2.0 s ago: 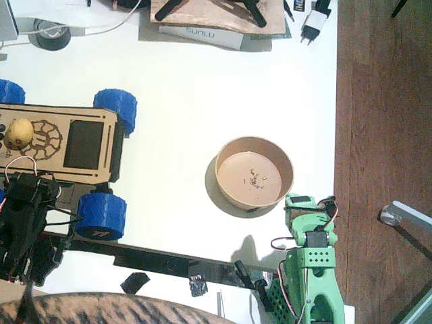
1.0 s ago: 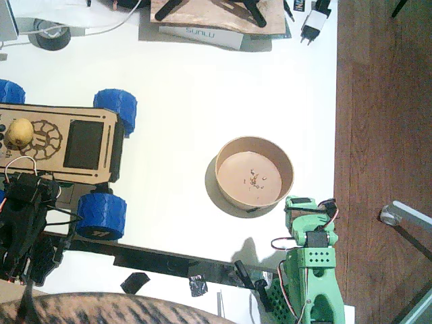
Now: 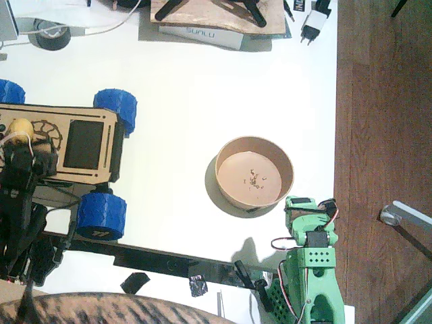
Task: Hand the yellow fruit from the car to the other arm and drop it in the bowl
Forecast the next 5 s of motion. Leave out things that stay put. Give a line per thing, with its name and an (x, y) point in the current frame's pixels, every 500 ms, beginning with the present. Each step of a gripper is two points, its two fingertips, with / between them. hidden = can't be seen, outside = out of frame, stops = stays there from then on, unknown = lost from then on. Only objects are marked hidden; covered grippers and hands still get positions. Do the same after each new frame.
left gripper: (38, 165)/(35, 162) (28, 154)/(25, 149) (18, 143)/(15, 137) (14, 141)/(11, 130) (12, 141)/(7, 124) (10, 142)/(4, 118) (14, 142)/(9, 117) (20, 142)/(16, 117) (22, 142)/(19, 120) (22, 141)/(19, 123) (59, 152)/(56, 135)

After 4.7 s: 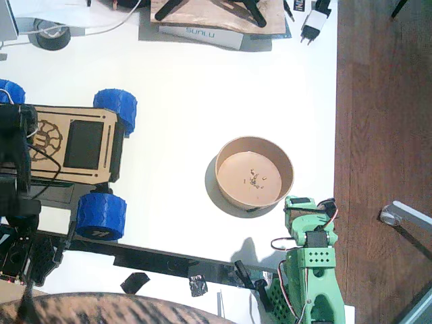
yellow fruit: hidden hidden (154, 173) (185, 214) (206, 243) (209, 246) (209, 242) (200, 240) (186, 238) (171, 237) (169, 237)
left gripper: (22, 140)/(20, 124) (83, 160)/(81, 142) (144, 180)/(142, 159) (186, 222)/(187, 202) (205, 249)/(207, 230) (208, 251)/(209, 232) (208, 247)/(209, 228) (200, 245)/(200, 226) (184, 244)/(186, 225) (169, 243)/(171, 225) (167, 242)/(169, 224)
right gripper: (290, 202)/(288, 198) (284, 196)/(281, 191) (279, 190)/(275, 184) (247, 193)/(242, 188) (217, 217)/(213, 218) (210, 230)/(206, 235) (210, 230)/(206, 236) (209, 229)/(206, 236) (209, 229)/(206, 235) (208, 229)/(206, 234) (204, 232)/(197, 247)

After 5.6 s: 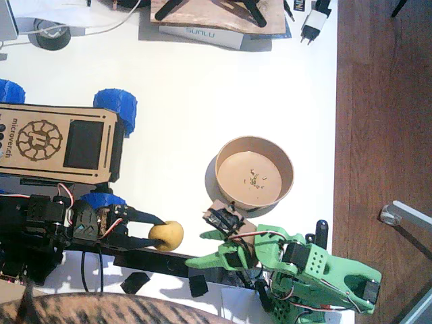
yellow fruit: (166, 236) (166, 236) (165, 233) (165, 228) (166, 226) (171, 223) (174, 216) (206, 159) hidden hidden hidden
left gripper: (164, 242)/(166, 223) (164, 242)/(166, 223) (164, 240)/(165, 221) (164, 235)/(165, 217) (165, 234)/(165, 215) (165, 238)/(167, 207) (165, 237)/(154, 181) (157, 230)/(140, 171) (124, 214)/(112, 165) (88, 197)/(82, 160) (61, 185)/(60, 158)
right gripper: (200, 236)/(186, 263) (182, 227)/(168, 254) (171, 220)/(156, 248) (170, 218)/(154, 240) (171, 217)/(154, 237) (171, 216)/(160, 233) (174, 210)/(163, 226) (207, 154)/(193, 159) (226, 151)/(213, 151) (241, 157)/(230, 153) (254, 162)/(243, 154)

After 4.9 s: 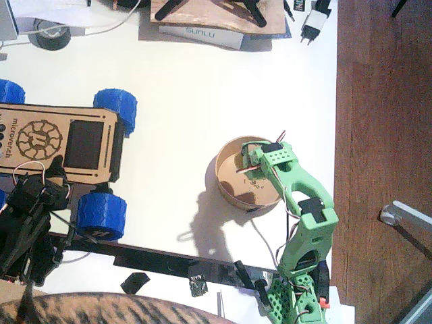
left gripper: (61, 185)/(60, 156) (61, 186)/(59, 165) (60, 187)/(58, 174) (59, 188)/(57, 183) stops
right gripper: (253, 162)/(243, 155) (255, 163)/(244, 152) (256, 165)/(245, 150) (258, 166)/(246, 147) (268, 176)/(258, 154) (279, 185)/(272, 160) (288, 190)/(283, 163) (290, 193)/(285, 167) (290, 194)/(285, 169) stops

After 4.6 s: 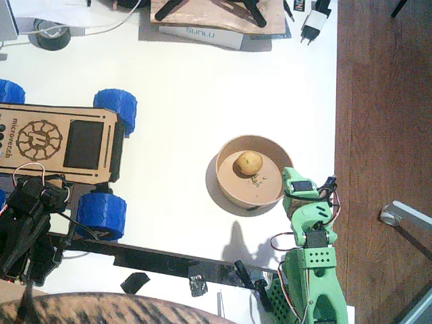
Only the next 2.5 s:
right gripper: (290, 194)/(286, 168) (289, 195)/(285, 172) (288, 195)/(284, 175) (287, 196)/(283, 179) (285, 196)/(281, 183) (283, 197)/(279, 188)

